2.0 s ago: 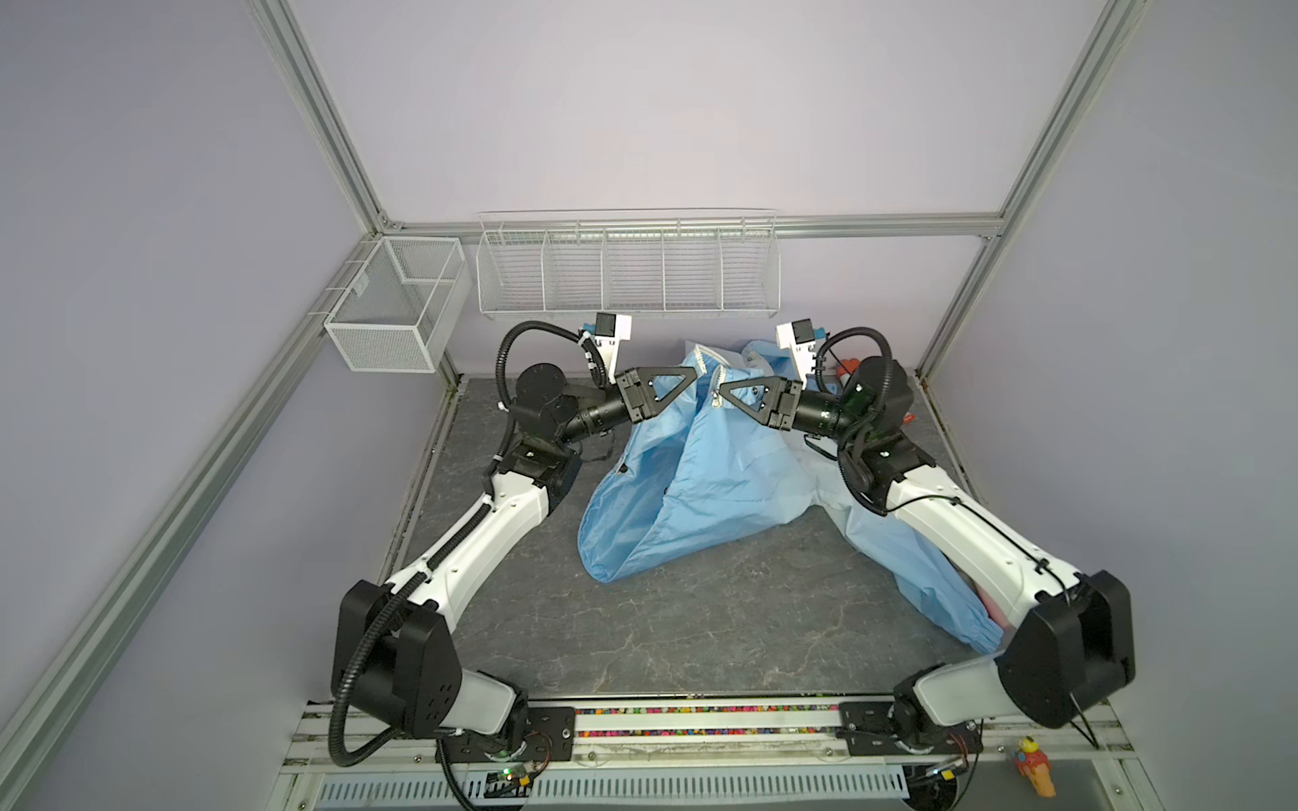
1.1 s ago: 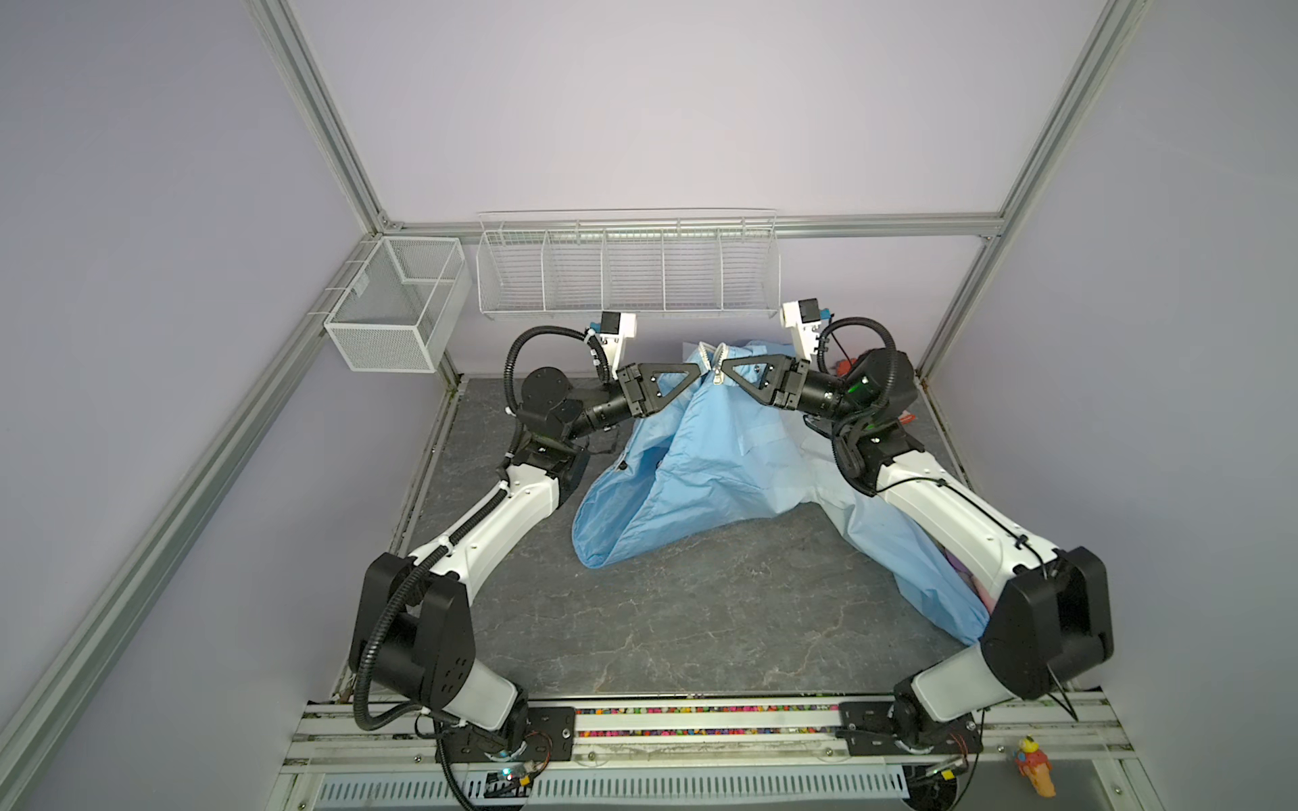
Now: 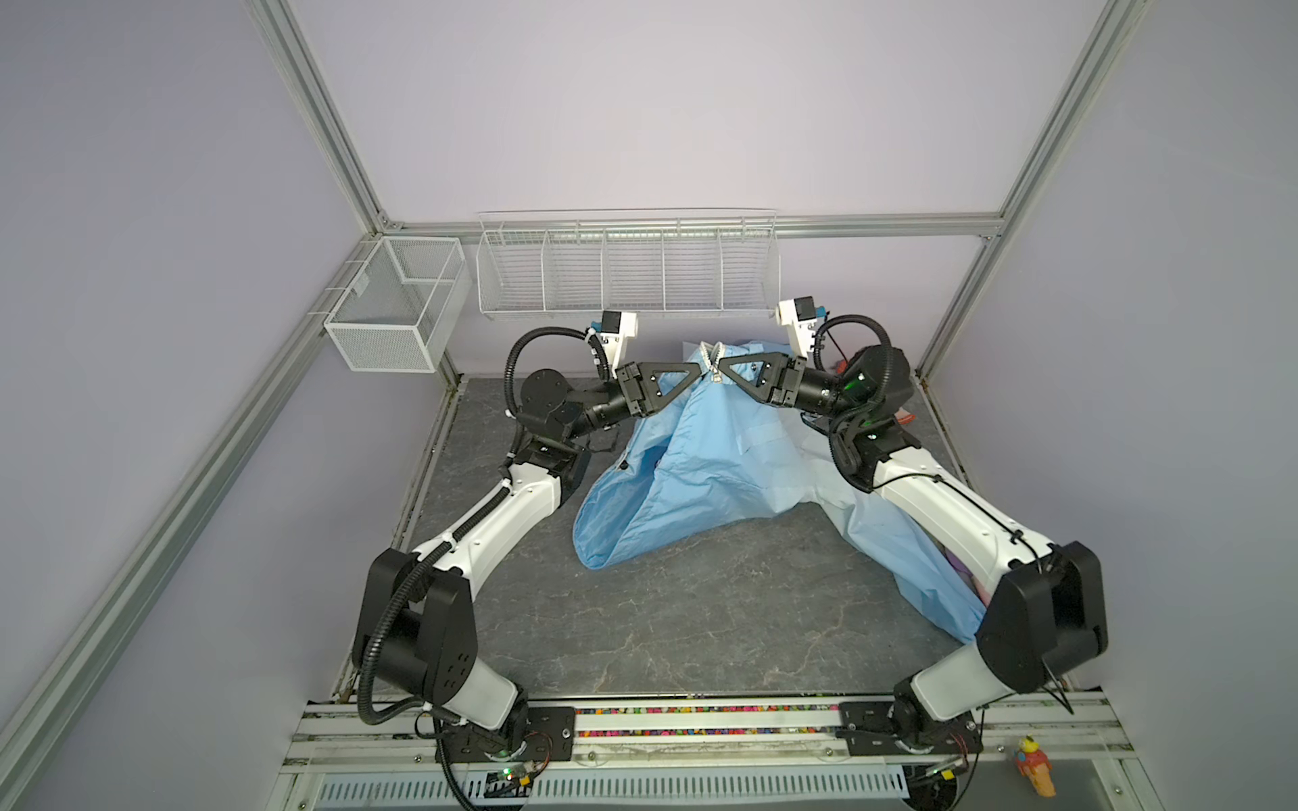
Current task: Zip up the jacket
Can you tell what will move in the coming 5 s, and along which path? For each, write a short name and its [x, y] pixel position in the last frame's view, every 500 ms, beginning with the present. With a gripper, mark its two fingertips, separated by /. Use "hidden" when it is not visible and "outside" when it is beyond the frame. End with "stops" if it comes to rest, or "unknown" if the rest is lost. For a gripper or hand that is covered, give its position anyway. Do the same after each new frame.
robot's left gripper: [699, 373]/[699, 372] [700, 380]/[700, 379] [701, 393]/[701, 392] [700, 406]/[700, 405] [691, 411]/[694, 406] [677, 412]/[675, 394] [689, 406]/[681, 380] [699, 427]/[691, 399] [693, 432]/[684, 404] [698, 416]/[692, 399] [698, 406]/[697, 404]
robot's right gripper: [718, 363]/[718, 364] [716, 359]/[715, 360] [715, 366]/[715, 367] [715, 373]/[715, 374] [711, 367]/[711, 368] [714, 372]/[715, 372] [711, 388]/[711, 389] stops

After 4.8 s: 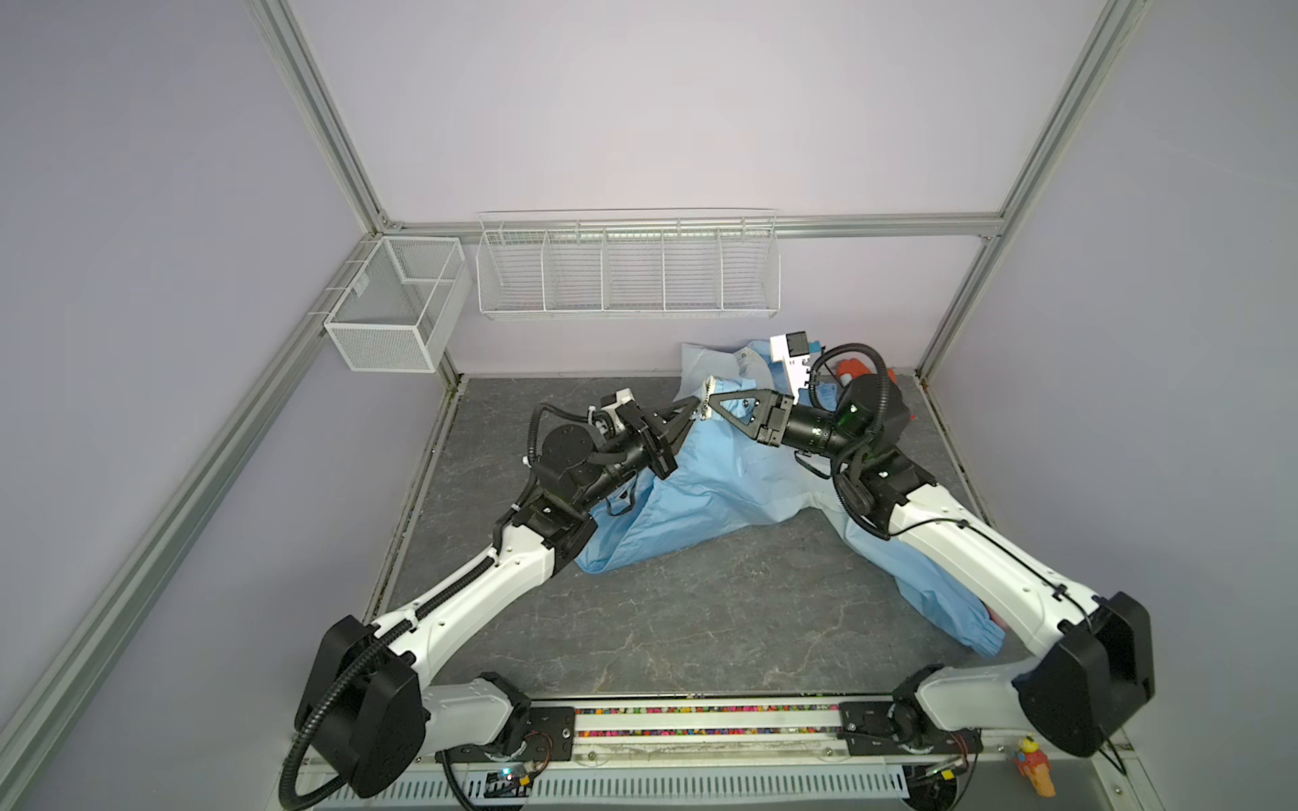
light blue jacket: [765, 485] [765, 487] [763, 493] [757, 506] [755, 513] stops
robot's left gripper: [699, 406]/[698, 403] [698, 415]/[697, 413] [689, 438]/[690, 436] [688, 477]/[689, 476] [690, 489]/[691, 488] [691, 495]/[692, 493] stops
robot's right gripper: [709, 400]/[709, 400] [712, 402]/[712, 403] [703, 421]/[703, 422] [718, 445]/[726, 457] [727, 461]/[745, 464] [711, 513]/[732, 504] [690, 524]/[710, 512] [697, 521]/[712, 512] [702, 515]/[712, 510] [705, 510]/[709, 509] [714, 502]/[715, 501]

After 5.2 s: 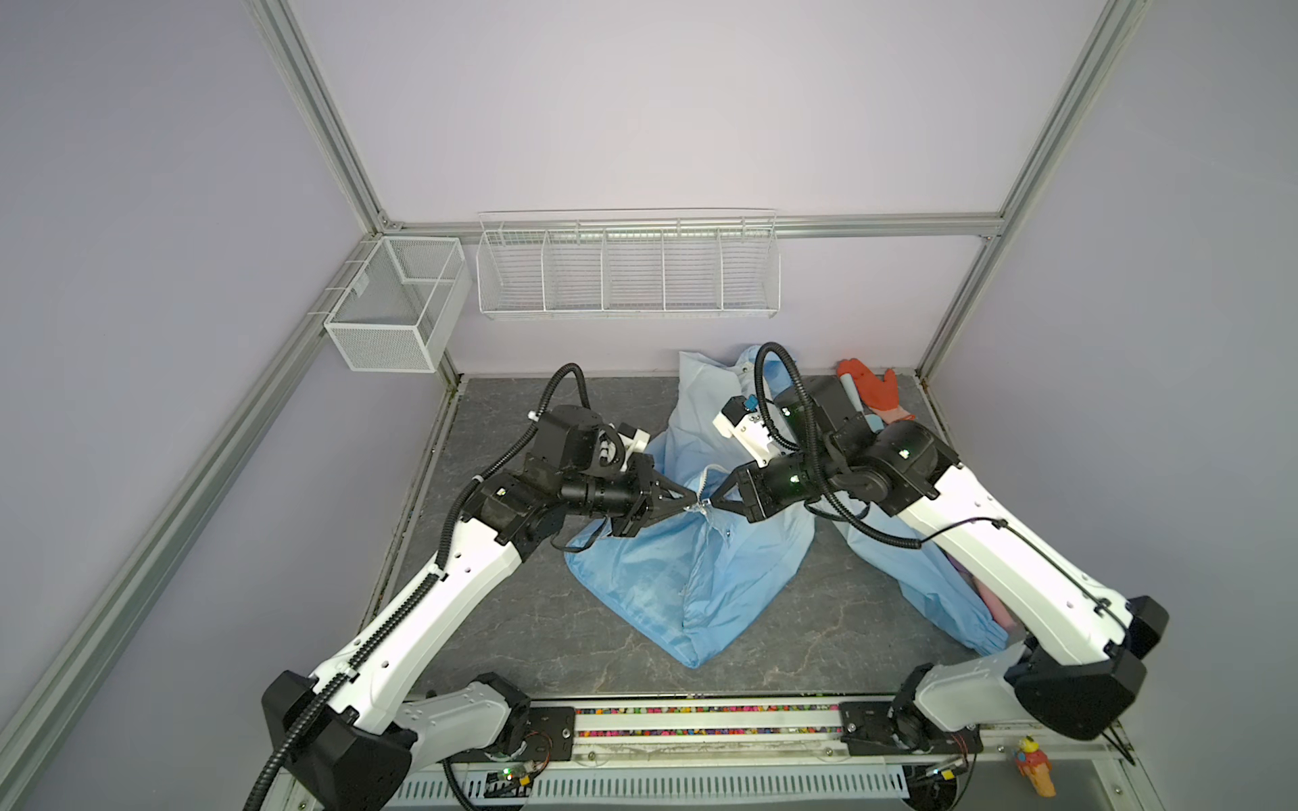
robot's left gripper: [693, 502]/[693, 501] [686, 513]/[695, 496] [644, 552]/[652, 530] [635, 545]/[639, 521] [653, 538]/[658, 518] [650, 534]/[652, 523] [650, 532]/[651, 530] [657, 539]/[657, 537] stops
robot's right gripper: [713, 500]/[715, 499] [704, 502]/[706, 502] [675, 520]/[676, 520] [663, 534]/[664, 533] [663, 535]/[664, 534] [665, 531]/[666, 531] [667, 529]/[668, 529] [675, 519]/[677, 519] [683, 514]/[696, 515] [692, 519]/[717, 551] [671, 511]/[690, 554]

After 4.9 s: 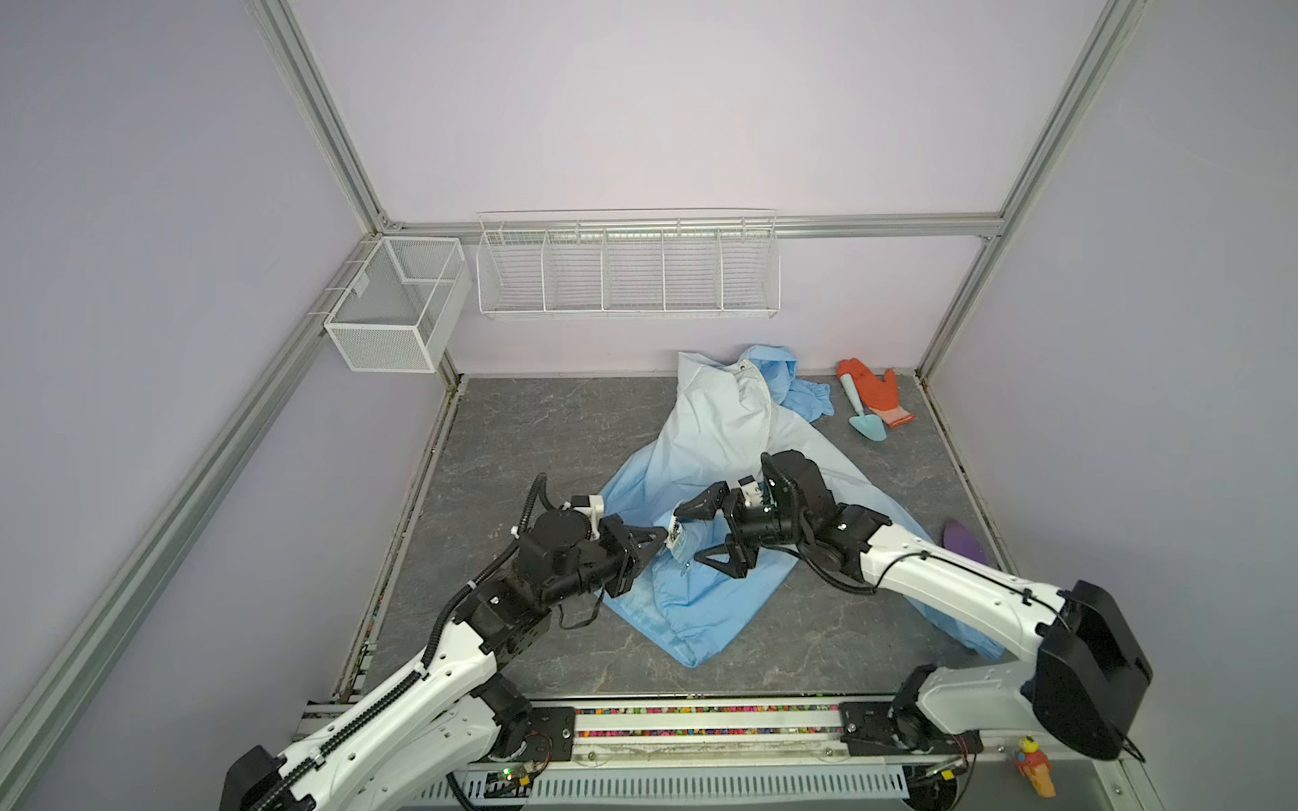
robot's left gripper: [664, 535]/[664, 534] [664, 534]/[665, 533] [664, 533]/[664, 532] [666, 530]/[667, 529] [668, 526]/[668, 524] [661, 518]/[662, 517] [661, 514]/[661, 513] [661, 513]/[662, 512] [670, 507]/[670, 506] [672, 510]/[673, 509] [660, 496]/[660, 495]
robot's right gripper: [675, 513]/[694, 555] [666, 498]/[678, 535] [680, 512]/[685, 527] [679, 511]/[684, 525] [673, 506]/[678, 519] [670, 510]/[674, 521] [670, 512]/[672, 518] [673, 500]/[673, 502] [677, 490]/[678, 492] stops

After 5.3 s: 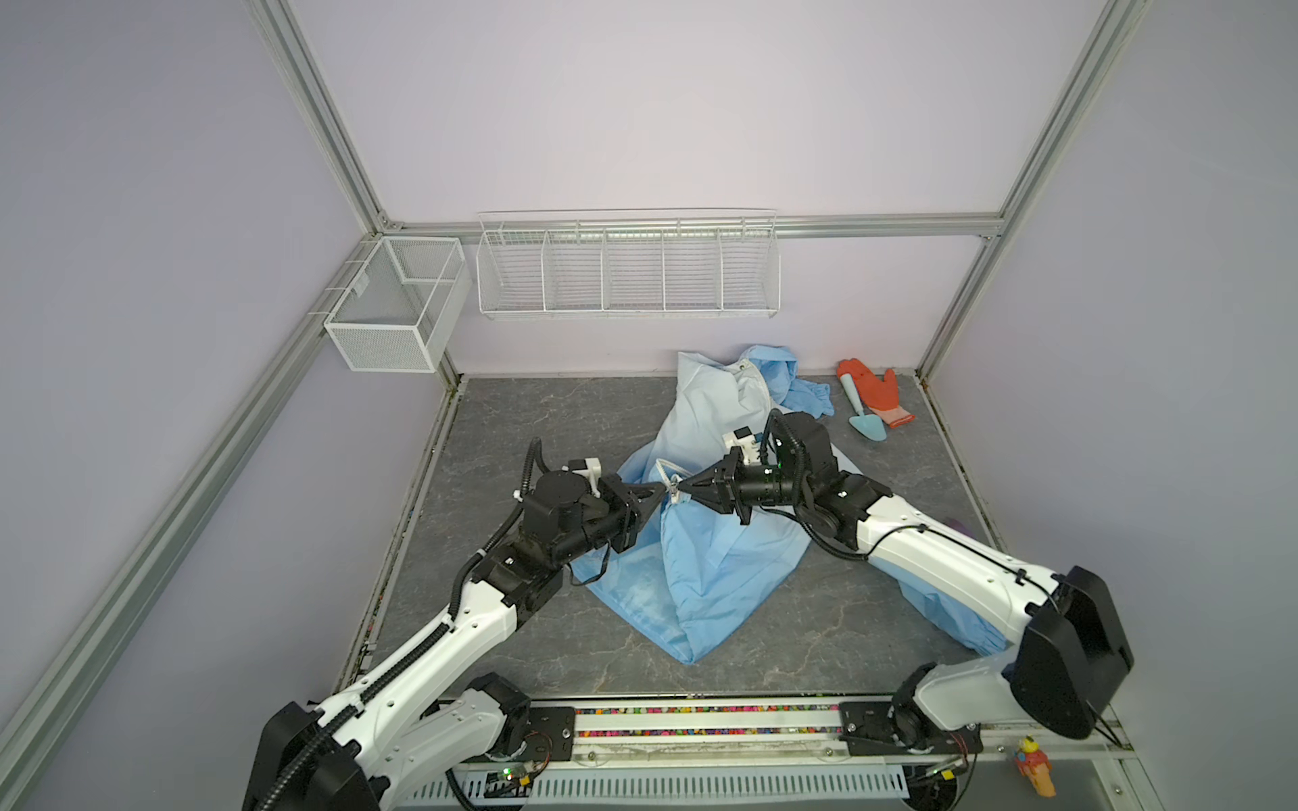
robot's left gripper: [662, 490]/[662, 489] [660, 488]/[660, 487] [657, 485]/[658, 484] [657, 472]/[657, 471] [666, 445]/[666, 444] [678, 426]/[678, 425] stops
robot's right gripper: [679, 486]/[679, 488] [685, 468]/[685, 470] [701, 477]/[702, 477] [715, 440]/[716, 439] [704, 431]/[705, 431] [702, 429]/[702, 429] [697, 426]/[697, 427] [703, 422]/[704, 423] stops

